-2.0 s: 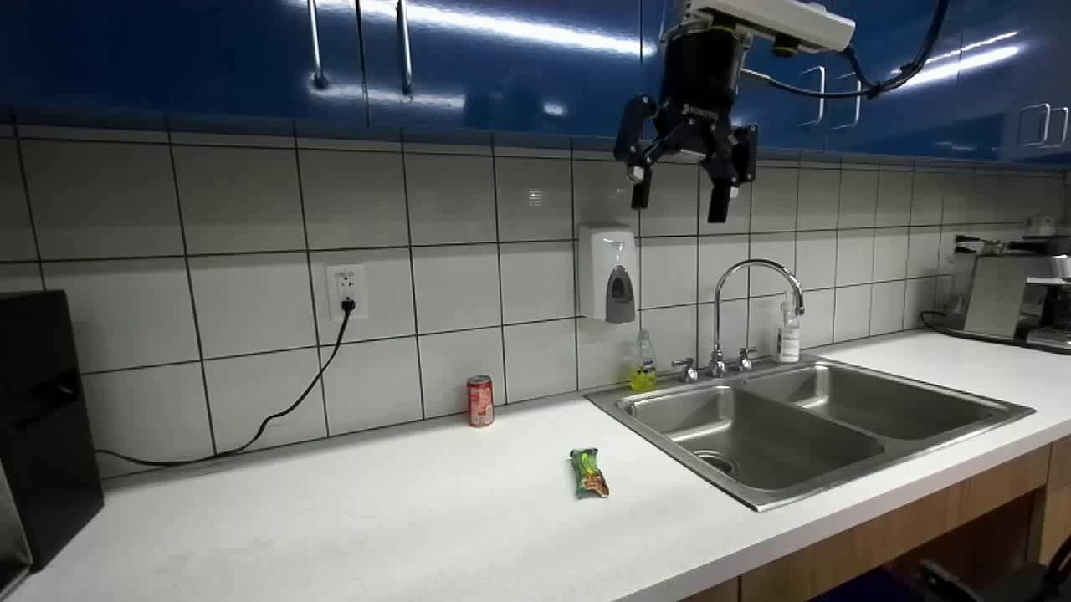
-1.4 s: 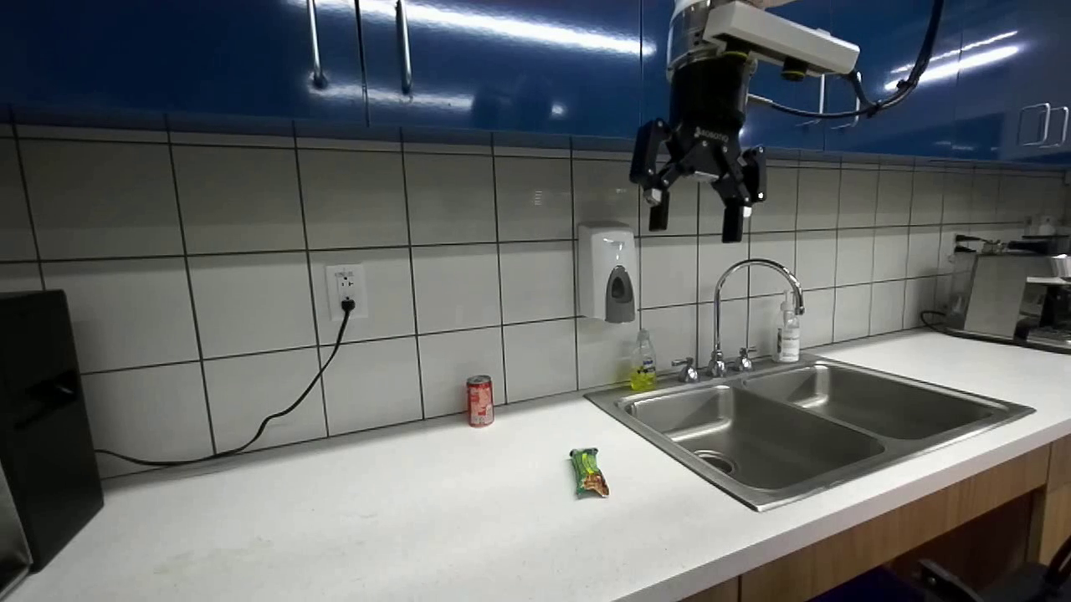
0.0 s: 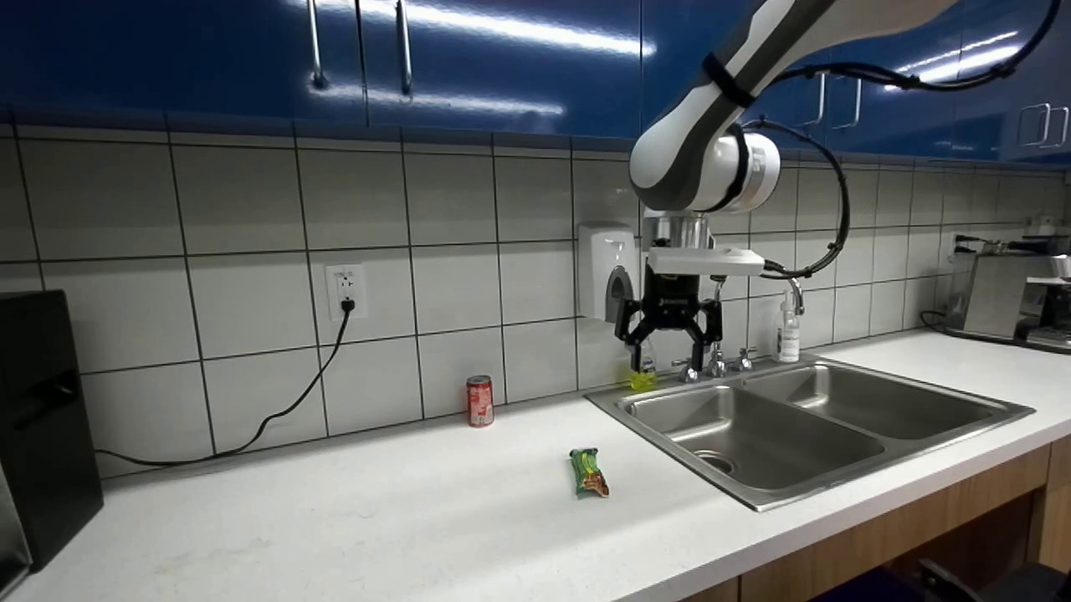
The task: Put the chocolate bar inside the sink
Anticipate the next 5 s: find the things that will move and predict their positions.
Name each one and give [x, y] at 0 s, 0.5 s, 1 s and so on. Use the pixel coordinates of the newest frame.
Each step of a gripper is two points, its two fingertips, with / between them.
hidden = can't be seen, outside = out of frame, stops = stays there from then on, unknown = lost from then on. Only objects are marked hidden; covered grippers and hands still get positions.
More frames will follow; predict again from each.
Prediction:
gripper: [694, 368]/[639, 369] [670, 402]/[617, 404] [657, 407]/[605, 409] [667, 415]/[614, 420] [672, 428]/[619, 434] [660, 437]/[609, 444] [642, 440]/[592, 448] [631, 449]/[582, 457] [621, 456]/[573, 464] [613, 458]/[565, 466] [610, 461]/[563, 469]

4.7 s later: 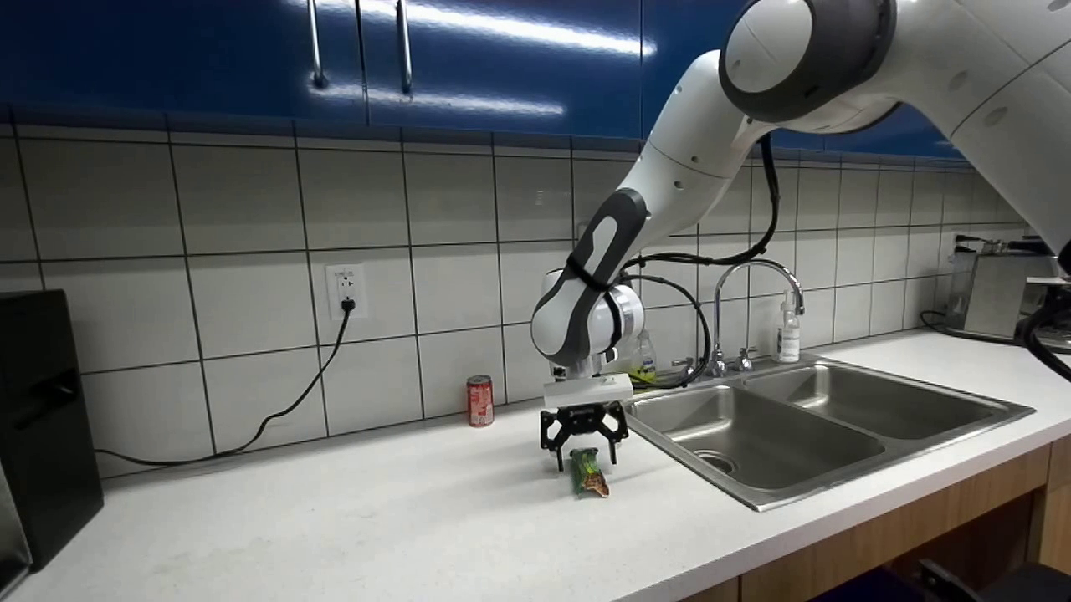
green wrapped chocolate bar: [589, 473] [589, 473] [589, 472] [588, 460] [592, 431] [633, 418] [707, 408] [760, 404] [762, 414] [764, 423] [758, 453]
gripper: [611, 460]/[564, 468] [604, 466]/[569, 472] [594, 467]/[574, 471] [594, 460]/[575, 463] [595, 426]/[575, 428] [636, 416]/[615, 417] [715, 407]/[693, 406] [791, 397]/[768, 396] [812, 396]/[789, 393] [786, 411]/[766, 409] [768, 452]/[749, 451]

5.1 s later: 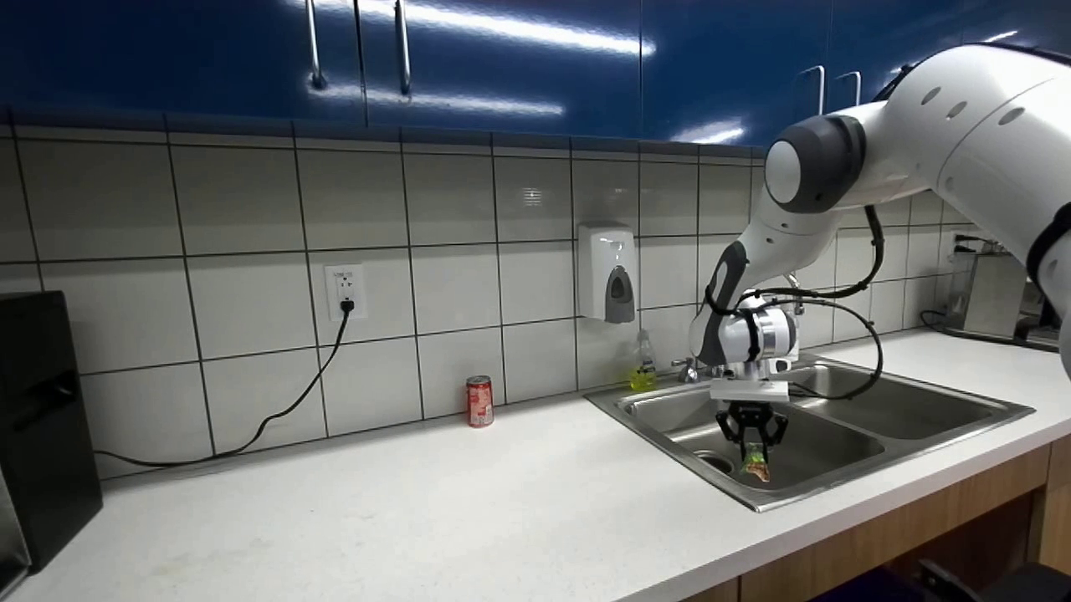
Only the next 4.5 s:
green wrapped chocolate bar: [755, 463] [750, 476] [748, 481] stops
gripper: [766, 461]/[747, 459] [760, 478]/[741, 477] [758, 487]/[739, 486] [760, 489]/[732, 488] [760, 473]/[716, 473] [747, 440]/[703, 439] [745, 413]/[699, 412] [746, 389]/[696, 390] [739, 397]/[690, 403] [727, 405]/[681, 415]

